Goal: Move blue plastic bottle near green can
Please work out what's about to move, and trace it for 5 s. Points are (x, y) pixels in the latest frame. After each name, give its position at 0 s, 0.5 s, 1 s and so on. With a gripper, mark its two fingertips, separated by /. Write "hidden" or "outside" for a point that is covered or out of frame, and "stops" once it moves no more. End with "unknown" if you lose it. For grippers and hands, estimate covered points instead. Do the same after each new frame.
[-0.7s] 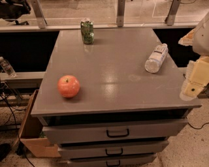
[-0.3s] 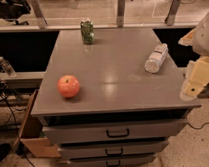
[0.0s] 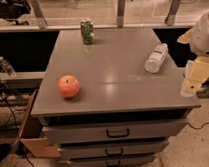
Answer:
clear plastic bottle with blue label: (157, 58) (157, 58) (157, 58) (157, 58) (157, 58) (154, 58) (152, 58) (147, 52) (146, 53) (139, 48) (126, 42)
robot gripper: (177, 41)/(185, 96) (171, 39)/(185, 88) (162, 39)/(181, 82) (153, 41)/(177, 77) (148, 44)/(172, 76) (146, 50)/(164, 72) (144, 55)/(156, 68) (140, 49)/(151, 63) (139, 50)/(150, 63) (133, 44)/(143, 57) (120, 38)/(130, 50)

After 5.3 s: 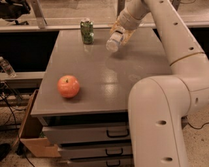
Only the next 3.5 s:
clear plastic bottle with blue label: (117, 39) (110, 41) (103, 42) (97, 43) (95, 43) (93, 46) (91, 46) (91, 47)
robot gripper: (110, 34)/(122, 46) (103, 36)/(115, 47) (95, 38)/(108, 49) (89, 39)/(103, 50) (86, 40)/(100, 50) (81, 31)/(109, 53) (90, 22)/(120, 53) (101, 17)/(127, 53)

